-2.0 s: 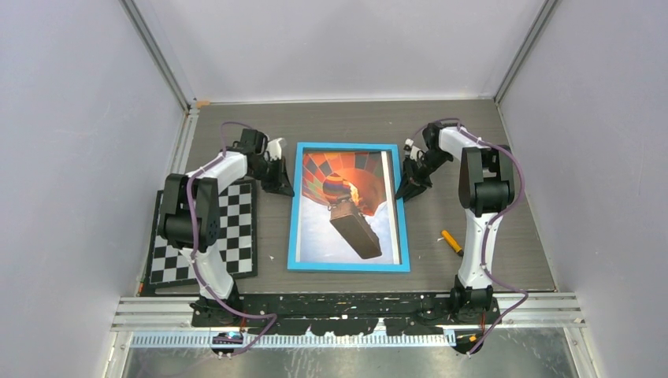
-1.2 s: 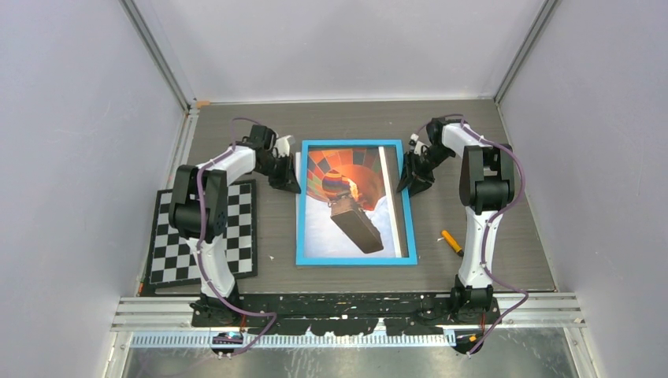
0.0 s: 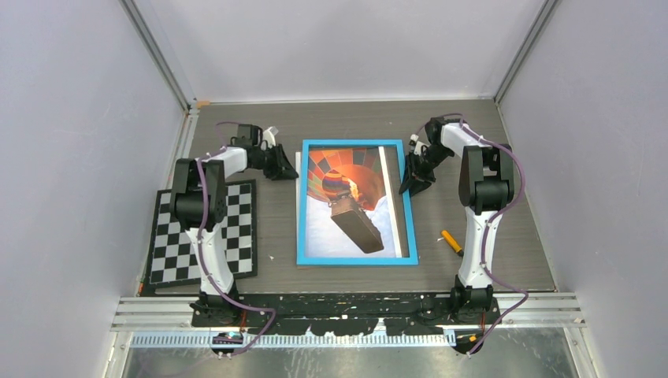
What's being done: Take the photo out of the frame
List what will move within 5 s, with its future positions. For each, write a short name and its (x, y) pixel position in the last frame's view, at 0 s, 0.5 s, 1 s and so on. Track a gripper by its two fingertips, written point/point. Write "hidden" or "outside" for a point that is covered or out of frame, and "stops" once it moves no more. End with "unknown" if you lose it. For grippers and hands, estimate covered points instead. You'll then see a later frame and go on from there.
blue picture frame: (355, 202) (358, 201) (362, 200) (362, 200) (362, 200) (362, 200) (362, 200) (361, 199) (363, 200) (370, 201) (381, 202)
robot's left gripper: (295, 176)/(298, 175) (293, 170)/(294, 169) (292, 168)/(298, 166) (293, 151)/(302, 147) (295, 153)/(304, 149) (298, 154)/(307, 150) (302, 156)/(312, 155) (311, 159)/(320, 158) (314, 157)/(323, 156) (319, 159)/(327, 157) (323, 163)/(331, 161)
robot's right gripper: (401, 193)/(408, 196) (406, 193)/(413, 195) (410, 193)/(416, 195) (409, 193)/(415, 194) (409, 192)/(415, 194) (408, 193)/(414, 195) (408, 193)/(414, 195) (408, 193)/(413, 195) (409, 194)/(415, 195) (410, 193)/(420, 196) (413, 189)/(431, 191)

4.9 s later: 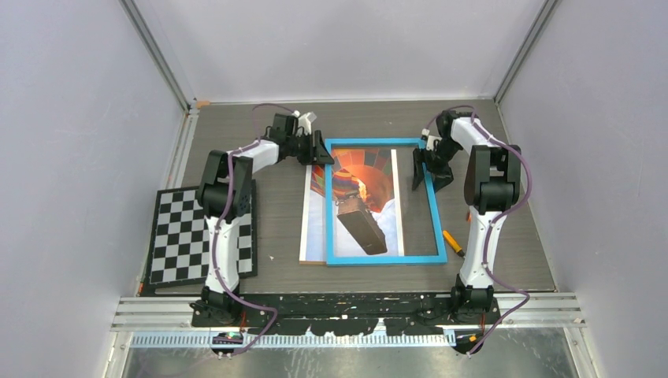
robot's left gripper: (326, 163)/(335, 162) (298, 147)/(308, 144) (294, 191)/(303, 186) (296, 217)/(303, 212) (304, 220)/(309, 217) (305, 220)/(308, 218) (306, 219)/(306, 219) (306, 218)/(306, 218) (310, 213)/(311, 213) stops
robot's right gripper: (413, 189)/(431, 192) (416, 184)/(434, 188) (409, 172)/(424, 173) (387, 205)/(395, 205) stops

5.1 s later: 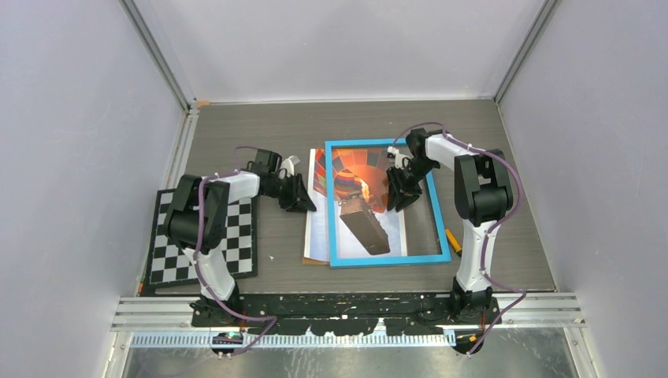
blue picture frame: (383, 202) (382, 202) (379, 200) (372, 198) (357, 194) (352, 193) stops
hot-air balloon photo: (356, 205) (354, 204) (350, 202) (347, 199) (325, 185) (297, 165) (300, 125) (358, 142) (347, 185) (344, 190) (343, 191)
robot's left gripper: (312, 210)/(316, 208) (319, 196)/(320, 195) (315, 193)/(315, 192) (313, 189)/(313, 189) (302, 181)/(303, 180) (279, 145)/(279, 145) (309, 118)/(309, 118) (329, 126)/(329, 126) (319, 171)/(319, 171) (303, 174)/(315, 172) (280, 187)/(298, 186)
robot's right gripper: (388, 210)/(396, 210) (386, 206)/(397, 208) (431, 191)/(447, 198) (410, 203)/(424, 209) (400, 206)/(414, 210) (392, 208)/(405, 212) (389, 207)/(404, 212) (410, 196)/(424, 204) (410, 196)/(424, 204) (404, 197)/(418, 204) (397, 196)/(411, 202)

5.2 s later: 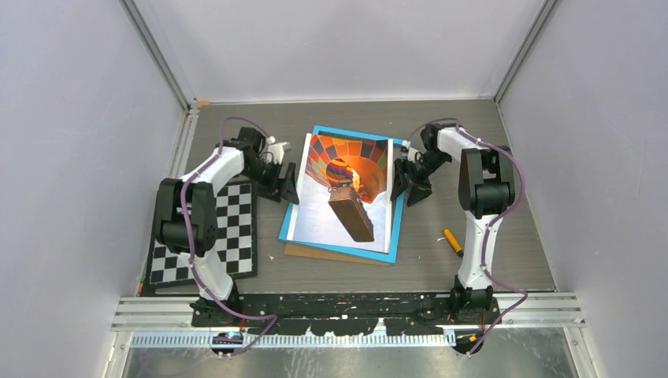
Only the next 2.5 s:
robot's left gripper: (281, 201)/(299, 202) (290, 223)/(301, 230) (274, 194)/(293, 194) (291, 219)/(304, 224) (279, 215)/(294, 220) (261, 145)/(284, 157)
robot's right gripper: (393, 199)/(408, 204) (387, 199)/(402, 203) (388, 199)/(402, 203) (387, 199)/(402, 203) (384, 203)/(400, 207) (400, 164)/(420, 166)

